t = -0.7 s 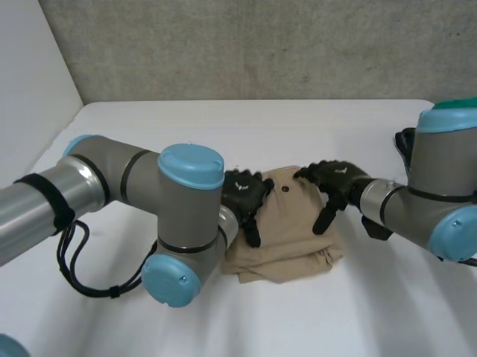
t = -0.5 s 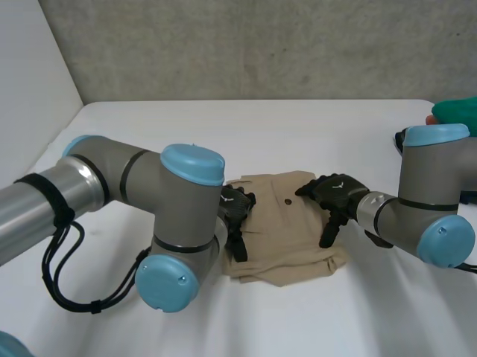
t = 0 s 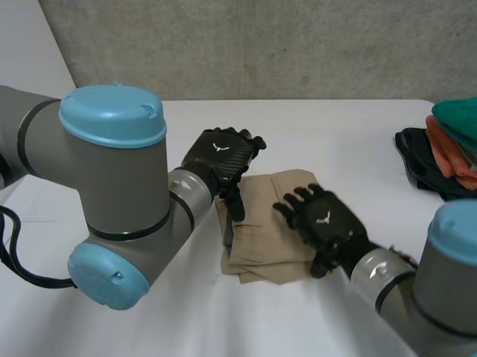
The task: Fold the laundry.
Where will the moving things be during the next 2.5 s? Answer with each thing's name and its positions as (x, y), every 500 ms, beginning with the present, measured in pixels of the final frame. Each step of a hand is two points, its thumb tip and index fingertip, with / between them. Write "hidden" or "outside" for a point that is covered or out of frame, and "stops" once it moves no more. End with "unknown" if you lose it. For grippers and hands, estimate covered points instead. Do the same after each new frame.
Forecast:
tan folded shorts: (278, 228) (271, 219) (265, 210) (334, 175) (404, 141) (459, 113)
green folded garment: (459, 121) (459, 121) (459, 121) (462, 131) (465, 140) (468, 147)
left robot hand: (238, 219)/(264, 145) (236, 217)/(261, 145) (233, 216)/(258, 144) (262, 213)/(300, 133) (290, 210)/(342, 122) (313, 208)/(376, 114)
right robot hand: (317, 274)/(274, 205) (307, 250)/(275, 197) (297, 225)/(276, 189) outside outside outside

